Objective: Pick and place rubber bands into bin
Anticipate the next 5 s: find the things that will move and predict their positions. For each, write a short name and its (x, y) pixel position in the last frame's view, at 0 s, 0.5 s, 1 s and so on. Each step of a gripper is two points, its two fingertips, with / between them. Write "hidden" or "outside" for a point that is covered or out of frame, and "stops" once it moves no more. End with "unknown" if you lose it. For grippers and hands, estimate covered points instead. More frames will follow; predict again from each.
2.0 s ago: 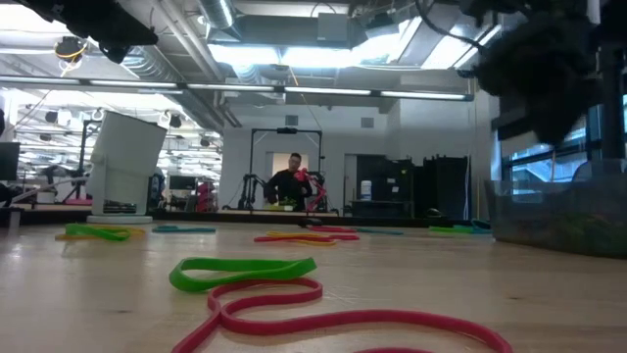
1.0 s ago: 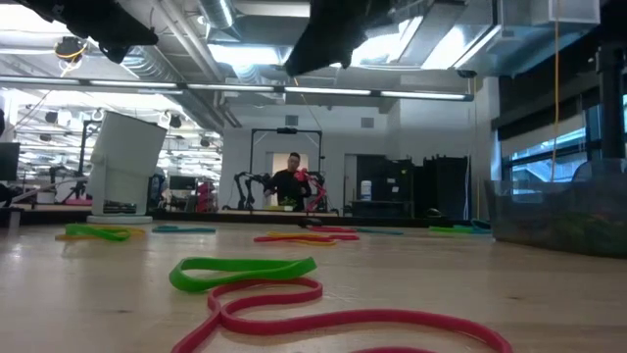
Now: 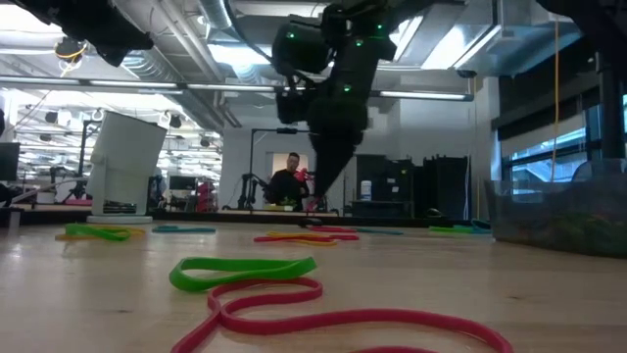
red rubber band: (307, 238) (307, 238) (307, 238) (307, 238) (307, 238) (307, 238) (310, 229) (323, 180) (324, 125) (326, 71) (335, 186)
yellow rubber band: (300, 238) (300, 238) (300, 238) (300, 238) (300, 238) (300, 238) (300, 237) (302, 223) (309, 175) (315, 127) (338, 230)
robot's left gripper: (153, 47)/(153, 47) (151, 50)/(151, 50) (151, 50)/(151, 50) (152, 50)/(151, 50) (155, 52)/(155, 52) (155, 52)/(155, 52) (155, 52)/(155, 52) (155, 52)/(155, 52) (156, 53)/(156, 53) (159, 57)/(159, 57) (160, 58)/(160, 58)
robot's right gripper: (315, 197)/(316, 197) (305, 239)/(304, 238) (306, 241)/(306, 240) (306, 145)/(306, 145) (341, 199)/(344, 199) (343, 247)/(347, 244) (347, 242)/(347, 242) (339, 113)/(339, 113) (367, 38)/(367, 38) (345, 6)/(345, 6) (325, 130)/(325, 130)

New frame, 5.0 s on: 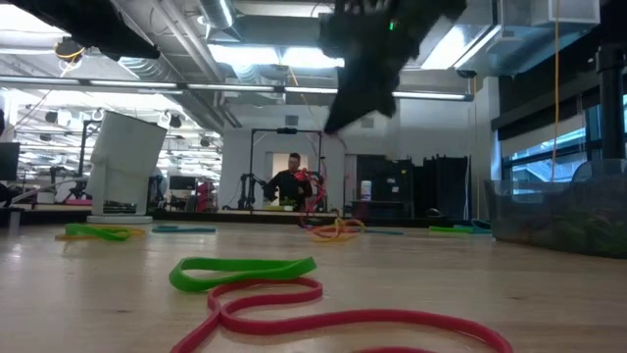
red rubber band: (335, 186) (335, 198) (315, 180) (291, 150) (315, 129) (421, 144) (513, 170) (533, 193) (550, 191) (549, 208) (552, 214)
yellow rubber band: (338, 230) (345, 238) (336, 233) (309, 238) (298, 240) stops
robot's right gripper: (325, 130)/(325, 130) (328, 151)/(328, 151) (289, 105)/(289, 106) (264, 66)/(264, 66) (316, 67)/(316, 67) (439, 59)/(439, 59) (545, 128)/(545, 128) outside (556, 142)/(556, 142) (554, 195)/(554, 195) (560, 191)/(570, 194)

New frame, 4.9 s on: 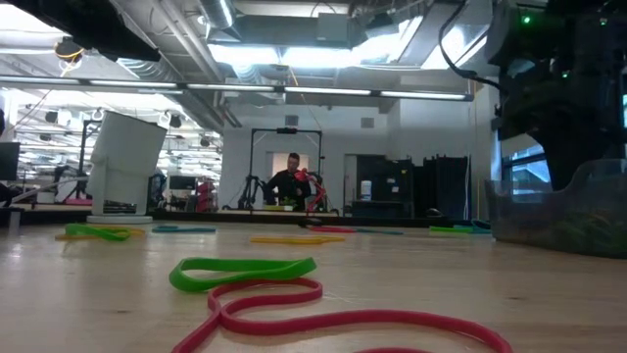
robot's left gripper: (161, 60)/(161, 60) (169, 50)/(169, 49) (238, 46)/(238, 46) (284, 87)/(284, 87) (267, 194)/(266, 192) (266, 218)/(261, 218) (220, 293)/(213, 299) (298, 151)/(298, 151) (342, 105)/(342, 104) (256, 149)/(266, 139) (203, 226)/(219, 220)
robot's right gripper: (561, 197)/(569, 199) (559, 159)/(567, 161) (564, 157)/(564, 157) (551, 81)/(550, 81) (570, 77)/(569, 77) stops

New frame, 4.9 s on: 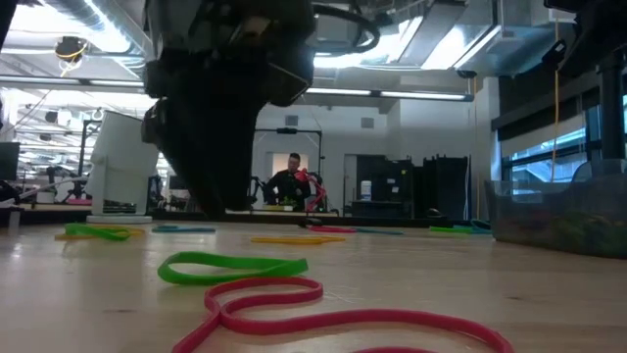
green rubber band: (232, 268) (233, 267) (240, 258) (271, 214) (388, 189) (504, 163) (593, 147) (575, 172) (576, 214) stops
robot's left gripper: (212, 218)/(228, 211) (197, 278)/(210, 277) (193, 292)/(194, 292) (255, 210)/(255, 210) (425, 91)/(425, 91) (520, 98)/(520, 98) (585, 140)/(586, 140) (569, 158)/(584, 152) (543, 155)/(558, 151) (402, 156)/(405, 155) (282, 155)/(282, 155)
robot's right gripper: (571, 73)/(569, 74) (571, 73)/(569, 74) (571, 73)/(569, 75) (569, 73)/(567, 74) (562, 72)/(560, 73) (546, 69)/(545, 70) stops

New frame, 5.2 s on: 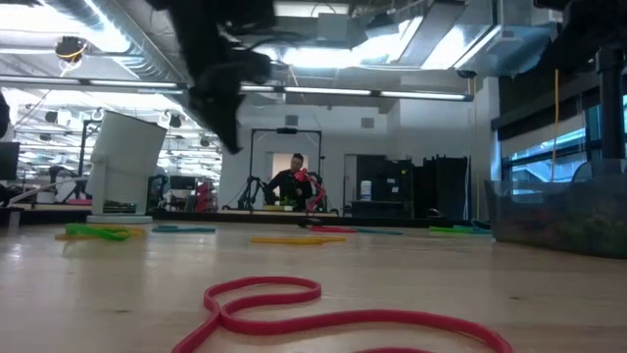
blue rubber band: (184, 229) (184, 229) (184, 229) (195, 228) (205, 220) (295, 115) (393, 77) (464, 118) (529, 174) (568, 208) (568, 208)
robot's left gripper: (236, 154)/(236, 154) (166, 188)/(168, 193) (160, 210)/(172, 216) (161, 235)/(173, 240) (196, 224)/(196, 224) (306, 105)/(306, 105) (396, 48)/(396, 48) (503, 55)/(503, 55) (568, 128)/(576, 121) (562, 137)/(590, 109) (479, 96)/(482, 95)
robot's right gripper: (544, 69)/(543, 71) (541, 70)/(541, 72) (531, 78)/(531, 79) (532, 78)/(532, 79) (531, 78)/(531, 79) (530, 77)/(530, 78) (527, 70)/(526, 71) outside outside (580, 5)/(579, 7) (579, 4)/(577, 6)

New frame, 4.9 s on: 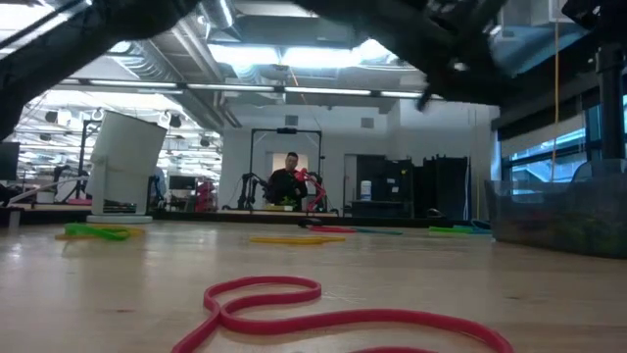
robot's left gripper: (512, 98)/(521, 90) (386, 91)/(386, 90) (285, 107)/(285, 107) (219, 73)/(219, 73) (213, 55)/(213, 55) (212, 55)/(212, 55) (212, 54)/(212, 54) (212, 54)/(212, 54) (205, 52)/(205, 51) (185, 41)/(185, 41) (178, 18)/(177, 17)
robot's right gripper: (579, 4)/(578, 6) (546, 17)/(546, 17) outside outside outside outside outside outside outside outside outside

